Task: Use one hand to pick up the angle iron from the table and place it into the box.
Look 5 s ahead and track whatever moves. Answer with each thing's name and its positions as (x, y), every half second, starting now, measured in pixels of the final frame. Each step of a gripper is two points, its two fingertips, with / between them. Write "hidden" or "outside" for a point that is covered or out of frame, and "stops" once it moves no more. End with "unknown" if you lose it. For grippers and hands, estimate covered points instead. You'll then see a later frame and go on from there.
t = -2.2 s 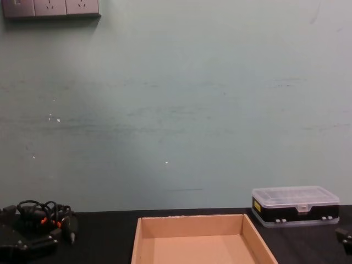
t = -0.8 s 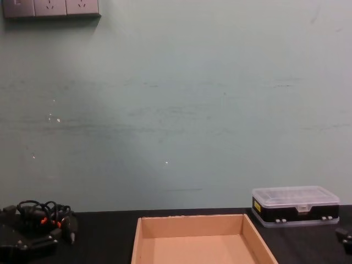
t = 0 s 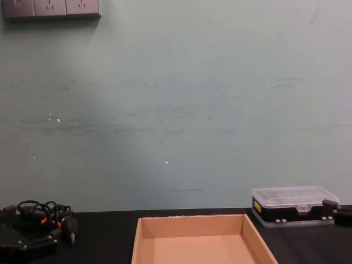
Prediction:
robot's right gripper: (326, 204)/outside (309, 202)/(335, 174) outside/(329, 255) outside outside outside outside outside outside outside (278, 214)/(282, 211)

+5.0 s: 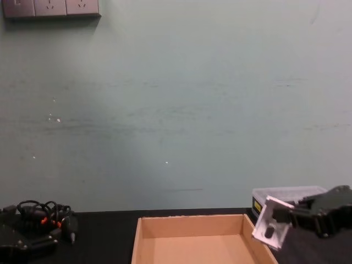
silver angle bracket: (273, 223) (250, 229) (239, 248) (239, 261) stops
robot's right gripper: (278, 214)/(282, 211) (254, 223)/(258, 220) (242, 242)/(246, 239) (235, 253)/(244, 246) (237, 223)/(258, 206) (250, 261)/(268, 225) outside outside outside outside outside

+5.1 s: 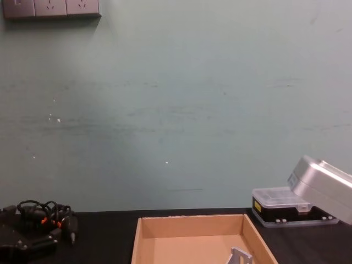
silver angle bracket: hidden hidden hidden hidden (196, 249) (193, 257) (191, 263) stops
robot's right gripper: outside outside (243, 263)/(244, 259) (207, 225)/(209, 223) (190, 243)/(192, 240) (190, 256)/(193, 254) (188, 261)/(196, 251) (193, 235)/(212, 214) outside/(216, 242) outside outside

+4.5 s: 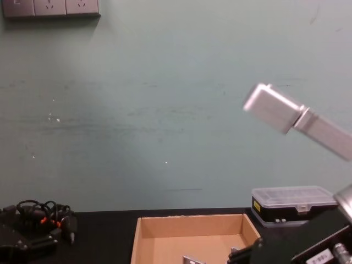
silver angle bracket: hidden hidden hidden hidden hidden hidden (195, 263) (196, 247) (198, 230) (200, 230) (203, 241)
robot's right gripper: outside outside outside outside outside outside (198, 261)/(199, 257) (212, 194)/(214, 192) (202, 203)/(205, 201) (201, 225)/(204, 223) (202, 234)/(207, 230)

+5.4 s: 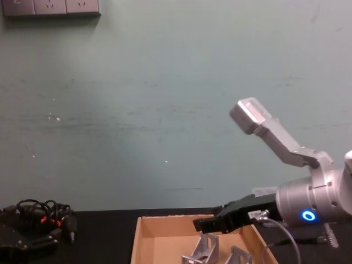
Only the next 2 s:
robot's right gripper: (198, 224)/(214, 213) (218, 197)/(251, 178) (277, 204)/(315, 184) (307, 212)/(348, 193) (305, 212)/(345, 193)

